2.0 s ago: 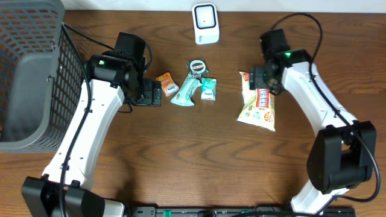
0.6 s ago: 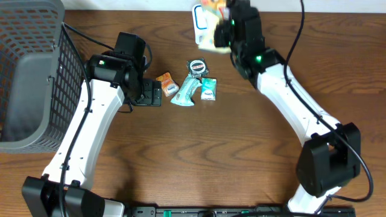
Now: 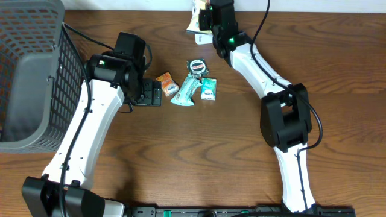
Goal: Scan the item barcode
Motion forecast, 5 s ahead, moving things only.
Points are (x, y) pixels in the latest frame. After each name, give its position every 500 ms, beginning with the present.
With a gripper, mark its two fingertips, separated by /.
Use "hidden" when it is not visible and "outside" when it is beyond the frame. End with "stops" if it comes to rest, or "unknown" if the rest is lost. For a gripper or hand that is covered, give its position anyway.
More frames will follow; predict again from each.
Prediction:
yellow snack bag: (202, 12) (265, 33) (329, 54) (347, 66) (354, 75) (359, 83) stops
robot's right gripper: (209, 6)/(209, 6) (234, 11)/(234, 11) (336, 50)/(336, 50) (348, 70)/(368, 77) (331, 69)/(338, 71) (342, 83)/(350, 86) (318, 46)/(328, 52) (227, 55)/(242, 57) (205, 78)/(226, 81) (209, 86)/(222, 89) (205, 88)/(215, 91)

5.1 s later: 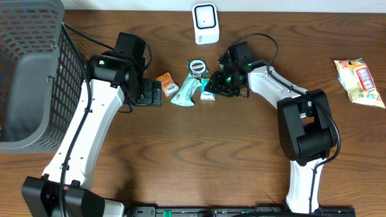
small teal tissue pack: (209, 89) (210, 95) (230, 93) (238, 94) (242, 94) (242, 95) (238, 97) (237, 97) (232, 99) (227, 90) (235, 61)
robot's right gripper: (206, 90)/(213, 92) (213, 97)/(213, 97) (232, 95)/(232, 95) (243, 95)/(243, 95) (244, 95)/(244, 95) (244, 95)/(244, 95) (239, 97)/(239, 97) (239, 97)/(239, 97) (236, 99)/(236, 99) (226, 104)/(226, 104) (233, 54)/(233, 54)

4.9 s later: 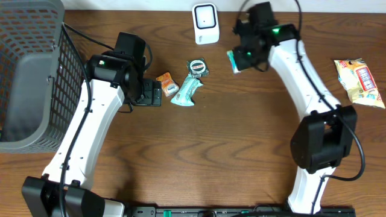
yellow snack bag: (359, 83) (359, 83) (359, 83) (359, 83) (359, 83) (359, 83) (359, 83) (366, 83) (370, 83) stops
small teal tissue pack: (235, 61) hidden hidden hidden hidden (308, 53) (322, 68) (343, 83) (353, 88) stops
robot's right gripper: (239, 59)/(239, 59) (220, 5)/(220, 5) (214, 13)/(214, 13) (211, 14)/(211, 14) (213, 15)/(213, 15) (301, 44)/(301, 44) (325, 68)/(325, 68) (351, 86)/(351, 86) (337, 63)/(362, 72) (233, 45)/(249, 49) (180, 73)/(198, 75)

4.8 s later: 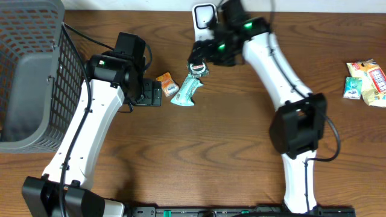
long mint-green packet: (186, 90) (186, 91) (192, 95) (205, 79) (208, 69) (210, 68) (212, 70) (224, 75) (245, 81) (261, 87) (274, 93)
robot's right gripper: (188, 62)/(209, 63) (183, 87)/(198, 90) (187, 94)/(190, 95) (203, 82)/(204, 82) (206, 70)/(206, 70) (205, 66)/(205, 66) (210, 72)/(211, 72) (211, 73)/(211, 73) (243, 83)/(244, 83) (262, 95)/(268, 94) (247, 108)/(256, 106)

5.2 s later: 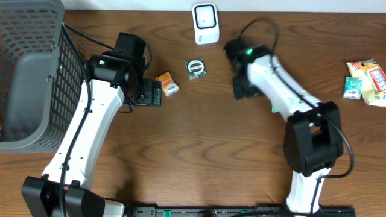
long mint-green packet: (280, 95) (280, 95) (280, 95) (279, 95) (273, 92) hidden hidden (263, 109) (259, 112) (242, 85) (217, 40)
robot's right gripper: (243, 93)/(264, 91) (283, 77)/(307, 85) (277, 89)/(291, 96) (278, 95)/(278, 95) (270, 88)/(270, 88) (267, 103)/(268, 103) (234, 109)/(256, 104) (251, 104)/(273, 98) (255, 110)/(259, 108) (233, 61)/(236, 61) (209, 7)/(212, 7)

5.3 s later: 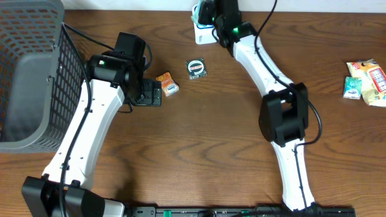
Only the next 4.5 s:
long mint-green packet: (201, 12) (220, 20) (239, 27) (284, 54) (329, 81) (330, 82) (328, 80) (336, 88) stops
robot's right gripper: (205, 7)/(208, 8) (214, 14)/(217, 14) (249, 20)/(252, 20) (334, 67)/(346, 69) (322, 77)/(342, 84) (302, 68)/(322, 74) (306, 65)/(320, 69) (331, 84)/(344, 89) (312, 54)/(326, 61) (214, 45)/(238, 44)

